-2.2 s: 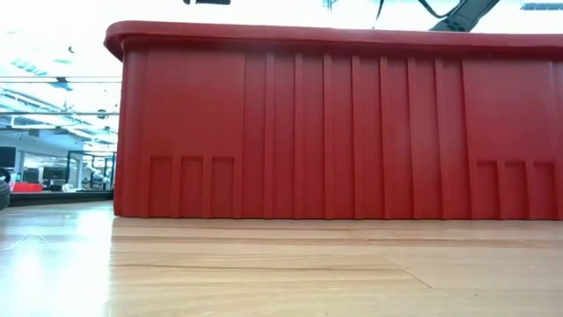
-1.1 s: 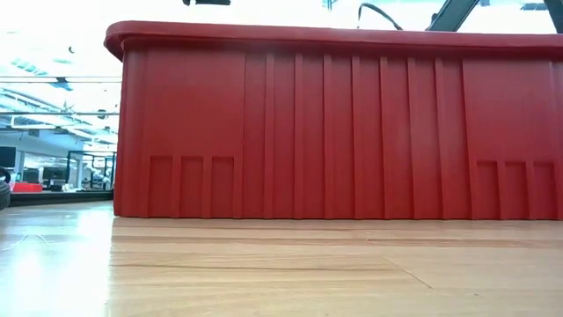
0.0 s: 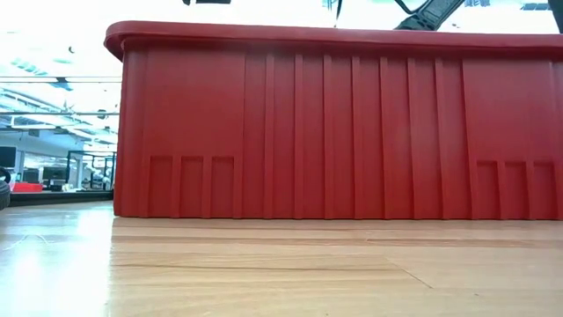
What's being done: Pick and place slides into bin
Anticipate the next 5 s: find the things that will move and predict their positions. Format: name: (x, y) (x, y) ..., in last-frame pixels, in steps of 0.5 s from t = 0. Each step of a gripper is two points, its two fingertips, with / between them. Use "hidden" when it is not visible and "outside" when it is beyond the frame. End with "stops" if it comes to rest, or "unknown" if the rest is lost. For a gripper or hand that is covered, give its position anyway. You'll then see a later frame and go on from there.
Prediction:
right gripper: (347, 169)/(372, 173) (347, 169)/(372, 172) (341, 159)/(365, 163) (319, 115)/(340, 120) (312, 54)/(328, 62) (311, 18)/(322, 23) outside outside outside outside outside

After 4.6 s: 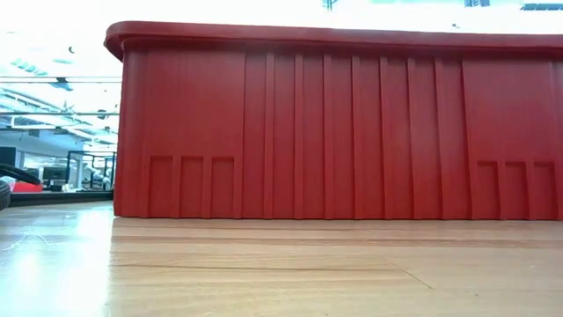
black slide sandal: (2, 195) (2, 195) (2, 195) (2, 195) (2, 195) (2, 196) (2, 199) (4, 196) (7, 194) (33, 108) (62, 18)

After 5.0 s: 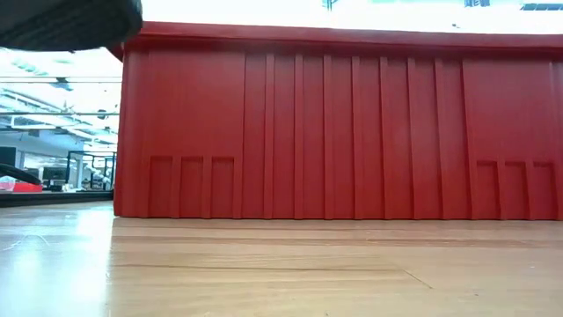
black slide sandal: (62, 18) hidden hidden hidden hidden (229, 11) (221, 15) hidden hidden hidden hidden
left gripper: outside outside outside outside outside outside (204, 7)/(213, 12) (208, 32)/(218, 37) (216, 74)/(226, 78) (224, 103)/(235, 107) (235, 116)/(246, 119)
right gripper: outside outside outside outside outside outside (342, 10)/(352, 14) (341, 22)/(350, 28) (340, 42)/(347, 50) (339, 55)/(345, 63) (339, 55)/(345, 63)

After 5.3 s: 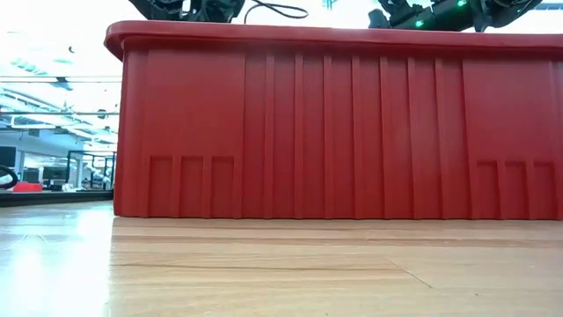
left gripper: (242, 119)/(252, 122) (274, 132)/(285, 136) (292, 149)/(303, 152) (298, 158)/(309, 162) (304, 167)/(314, 171) (302, 173)/(313, 176) (297, 178)/(307, 182) (293, 180)/(305, 184) (285, 180)/(306, 184) (285, 179)/(310, 182) (290, 176)/(316, 180)
right gripper: (339, 55)/(345, 63) (341, 54)/(347, 63) (345, 53)/(351, 61) (346, 52)/(352, 61) (347, 51)/(353, 60) stops

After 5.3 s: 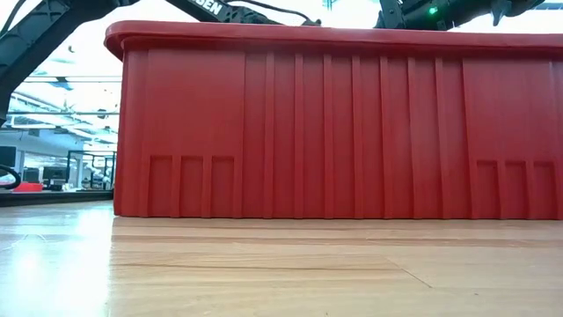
left gripper: (293, 174)/(319, 178) (301, 160)/(328, 163) (306, 140)/(332, 144) (298, 101)/(320, 107) (289, 61)/(308, 69) outside (215, 1)/(209, 0) (199, 7)/(188, 0) (171, 3)/(169, 15) (153, 12)/(154, 32) (145, 28)/(148, 48)
right gripper: (349, 48)/(355, 57) (350, 49)/(356, 58) (351, 47)/(357, 56) (351, 35)/(356, 44) (350, 23)/(356, 32) outside outside outside outside outside outside

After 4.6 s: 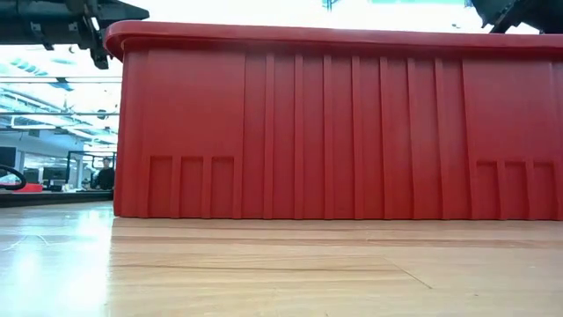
left gripper: (150, 14)/(151, 35) (144, 32)/(147, 52) (141, 48)/(145, 67) (141, 60)/(145, 75) stops

